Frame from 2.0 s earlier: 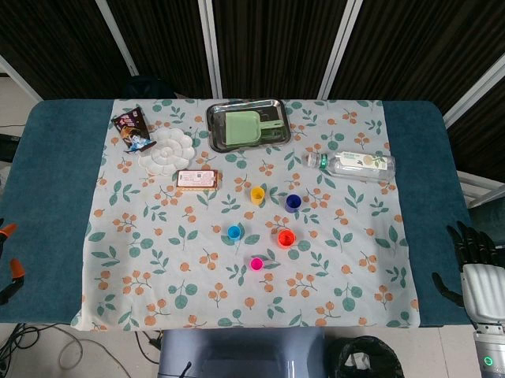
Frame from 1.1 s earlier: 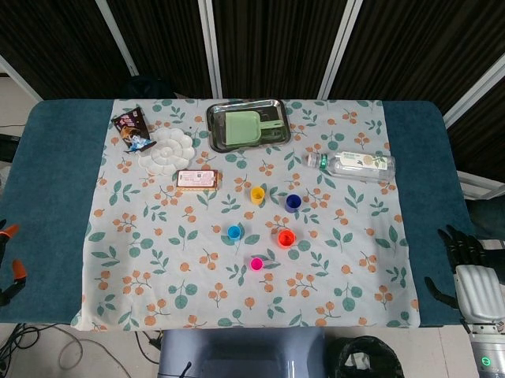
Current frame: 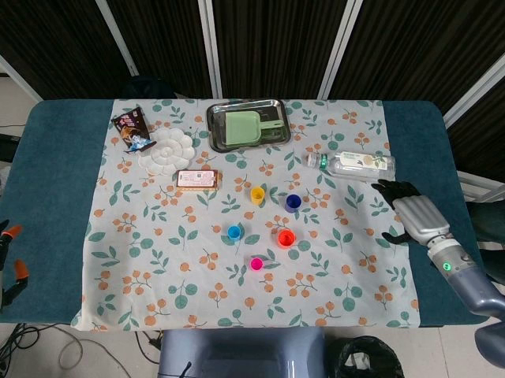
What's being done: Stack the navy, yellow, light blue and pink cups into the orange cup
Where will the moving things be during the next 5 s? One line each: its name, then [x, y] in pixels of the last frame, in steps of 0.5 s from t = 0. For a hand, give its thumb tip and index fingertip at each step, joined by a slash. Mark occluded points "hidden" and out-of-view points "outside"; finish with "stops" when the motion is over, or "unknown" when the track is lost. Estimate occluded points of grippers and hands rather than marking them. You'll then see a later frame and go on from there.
navy cup: [293, 203] [293, 203] [293, 203] [293, 203] [293, 203] [293, 203] [293, 203] [294, 204] [294, 206] [298, 218] [296, 230]
left robot hand: [17, 261]/[21, 227] [16, 261]/[18, 226] [13, 261]/[15, 226] [10, 260]/[12, 227] stops
right robot hand: [383, 234]/[372, 185] [345, 228]/[330, 182] [321, 223]/[309, 179] [307, 220]/[297, 183] [298, 215]/[290, 187] [292, 210]/[287, 190] [293, 210]/[289, 194] [295, 212]/[291, 196] [296, 213]/[292, 198] [301, 226]/[295, 209] [300, 239]/[291, 222]

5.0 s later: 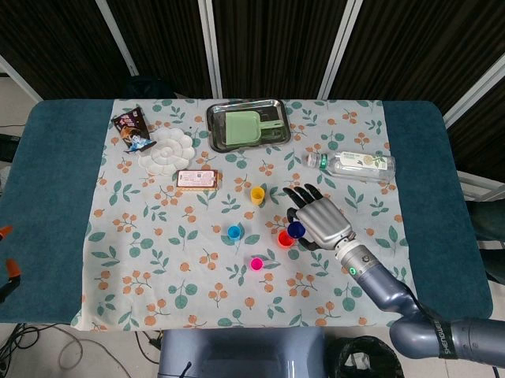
navy cup: [296, 230] [292, 235] [291, 233] [289, 233] [287, 237] stops
right robot hand: [300, 239]/[291, 222] [296, 243]/[287, 227] [295, 242]/[287, 225] [293, 242]/[285, 225] [292, 245]/[282, 223] [292, 239]/[275, 200] [284, 218]/[269, 177] [269, 207]/[258, 174] [263, 204]/[255, 178] [263, 207]/[257, 186] [260, 205]/[255, 189]

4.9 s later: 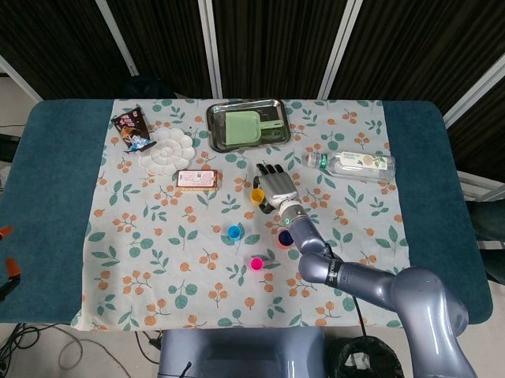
yellow cup: [257, 196] [257, 197] [256, 197] [271, 203] [296, 227] [298, 236] [292, 236] [288, 236] [287, 237] [286, 238] hidden
right robot hand: [260, 206]/[256, 188] [259, 205]/[255, 190] [257, 204]/[253, 189] [274, 210]/[268, 195] [299, 234]/[293, 218] [301, 243]/[295, 227] [296, 244]/[289, 227] [292, 244]/[285, 227] [290, 245]/[281, 222] [279, 240]/[262, 202] [253, 239]/[234, 198]

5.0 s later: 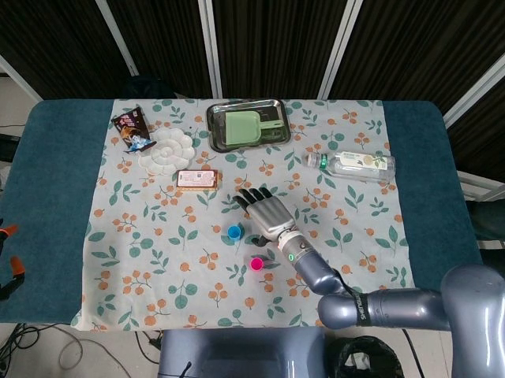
light blue cup: [234, 233] [234, 233] [234, 233] [234, 233] [234, 234] [236, 232] [269, 224] [294, 235] [295, 236] [290, 238] [288, 238]
right robot hand: [253, 239]/[234, 198] [242, 242]/[227, 209] [238, 245]/[227, 220] [238, 240]/[230, 224] [237, 241]/[231, 227] [238, 239]/[234, 224] [272, 232]/[267, 216] [298, 243]/[293, 226] [298, 244]/[294, 228] [293, 245]/[289, 229] [292, 246]/[288, 230]

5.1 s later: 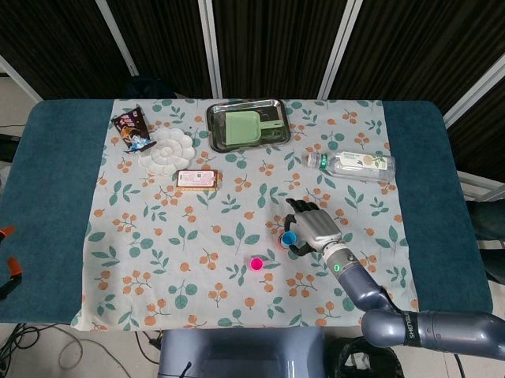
pink cup: [256, 264] [256, 264] [256, 264] [256, 264] [256, 264] [256, 264] [256, 264] [257, 263] [257, 262] [270, 241] [281, 232]
right robot hand: [291, 246]/[287, 230] [290, 250]/[277, 210] [289, 281]/[264, 239] [275, 284]/[255, 250] [264, 280]/[249, 253] [261, 274]/[250, 256] [261, 273]/[252, 257] [260, 271]/[254, 257] [260, 269]/[254, 256] [273, 248]/[267, 234] [284, 239]/[278, 224]

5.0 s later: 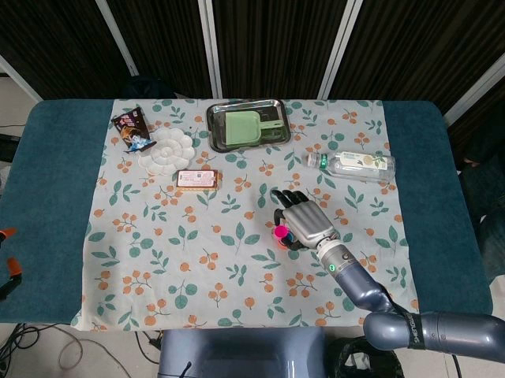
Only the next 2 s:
right robot hand: [284, 239]/[278, 224] [288, 240]/[282, 225] [291, 240]/[285, 226] [293, 242]/[286, 228] [314, 237]/[301, 191]

